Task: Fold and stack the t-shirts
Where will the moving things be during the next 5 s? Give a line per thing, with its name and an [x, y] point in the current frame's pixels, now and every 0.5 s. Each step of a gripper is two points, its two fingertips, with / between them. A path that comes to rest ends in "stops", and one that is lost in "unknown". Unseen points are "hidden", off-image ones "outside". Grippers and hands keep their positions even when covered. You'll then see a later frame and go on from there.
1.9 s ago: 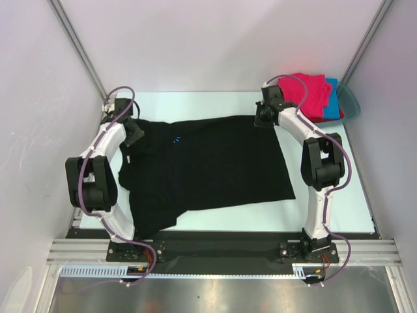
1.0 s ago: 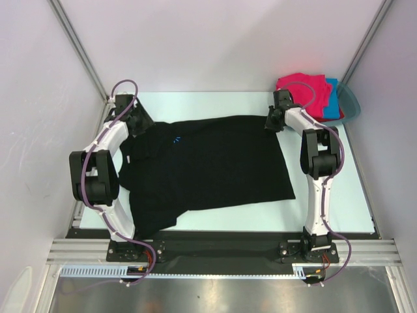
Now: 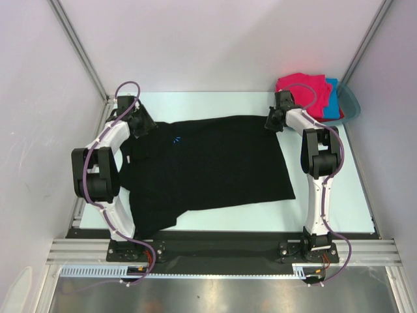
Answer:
robot's left gripper: [148, 132]/[156, 126] [148, 134]/[157, 128] [149, 132]/[157, 127] [149, 134]/[157, 128] [137, 119]/[149, 112] [129, 126]/[141, 119] [124, 128]/[136, 120] [129, 126]/[141, 118] [132, 127]/[139, 123] [134, 125]/[134, 125] [128, 115]/[128, 115]
robot's right gripper: [266, 131]/[266, 131] [269, 118]/[269, 118] [277, 117]/[277, 117] [273, 119]/[284, 121] [262, 118]/[275, 121] stops

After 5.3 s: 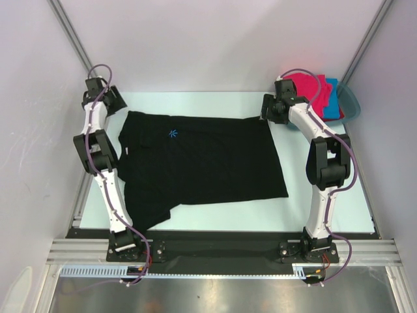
robot's left gripper: [115, 113]/[126, 106] [128, 136]/[139, 127] [118, 130]/[131, 122] [128, 139]/[137, 132] [129, 147]/[138, 141] [129, 150]/[136, 145] [131, 147]/[131, 147] [125, 145]/[125, 145] [116, 148]/[127, 141] [126, 135]/[137, 128] [139, 134]/[149, 128]
robot's right gripper: [262, 119]/[276, 122] [261, 122]/[274, 125] [259, 121]/[273, 124] [259, 122]/[273, 124] [260, 122]/[274, 125] [261, 123]/[274, 125] [261, 122]/[274, 125] [260, 123]/[274, 125] [258, 123]/[271, 125] [212, 131]/[220, 134] [176, 138]/[184, 140]

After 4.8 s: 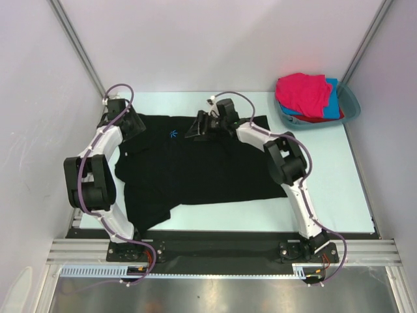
robot's left gripper: [133, 135]/[144, 129] [149, 142]/[159, 136] [152, 140]/[161, 136] [160, 134]/[169, 131] [157, 139]/[168, 141] [153, 140]/[163, 144] [158, 140]/[165, 143] [157, 139]/[164, 142] [158, 142]/[160, 142] stops
robot's right gripper: [186, 137]/[194, 140] [167, 146]/[174, 148] [169, 147]/[176, 147] [192, 137]/[201, 134] [218, 118]/[229, 116] [219, 124]/[230, 122] stops

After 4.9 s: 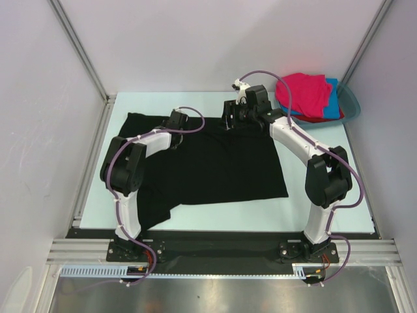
robot's left gripper: [160, 141]/[160, 141] [163, 142]/[163, 142] [159, 140]/[168, 145] [151, 122]/[167, 125] [159, 141]/[176, 140] [160, 149]/[176, 147] [165, 151]/[180, 150] stops
robot's right gripper: [219, 125]/[230, 123] [219, 125]/[230, 123] [221, 125]/[232, 122] [243, 126]/[256, 126] [253, 131]/[266, 133] [253, 136]/[261, 141] [254, 132]/[262, 138] [260, 134]/[269, 139] [264, 134]/[268, 136] [267, 135]/[267, 135] [269, 134]/[269, 134]

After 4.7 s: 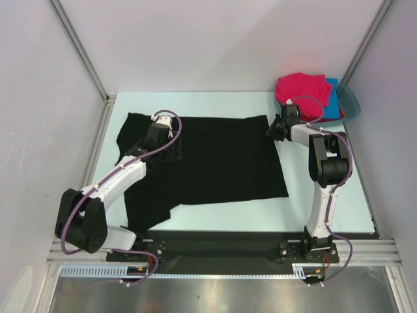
robot's left gripper: [166, 153]/[181, 152] [166, 153]/[181, 152] [167, 154]/[182, 153] [161, 152]/[177, 150] [152, 158]/[167, 154] [144, 191]/[156, 185] [114, 187]/[137, 173] [113, 193]/[137, 182] [122, 204]/[145, 195] [135, 221]/[153, 206] [124, 210]/[145, 196]
robot's right gripper: [267, 135]/[267, 135] [270, 127]/[270, 127] [271, 133]/[271, 133] [268, 133]/[276, 136] [277, 137]/[291, 142] [279, 169]/[293, 176] [276, 174]/[290, 180] [273, 168]/[287, 174] [273, 163]/[286, 168] [271, 162]/[285, 168] [269, 161]/[283, 167]

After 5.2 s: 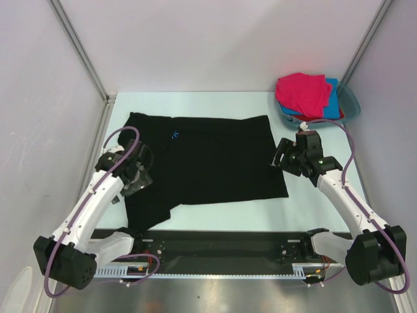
black t-shirt with blue logo: [194, 163] [194, 163] [194, 163] [194, 163] [194, 162] [195, 161] [196, 160] [197, 158] stops
robot's left gripper: [118, 199]/[141, 187] [128, 209]/[149, 198] [132, 218]/[150, 202] [134, 225]/[147, 209] [143, 215]/[143, 215] [142, 204]/[142, 204] [141, 191]/[141, 191] [145, 168]/[146, 167] [142, 160]/[156, 147] [122, 164]/[137, 148] [120, 172]/[135, 155]
robot's right gripper: [269, 161]/[283, 167] [269, 161]/[282, 166] [269, 161]/[282, 166] [269, 161]/[283, 167] [269, 161]/[283, 167] [268, 162]/[282, 167] [267, 163]/[280, 168] [265, 163]/[278, 168] [252, 164]/[264, 168] [209, 168]/[217, 172] [172, 191]/[178, 196]

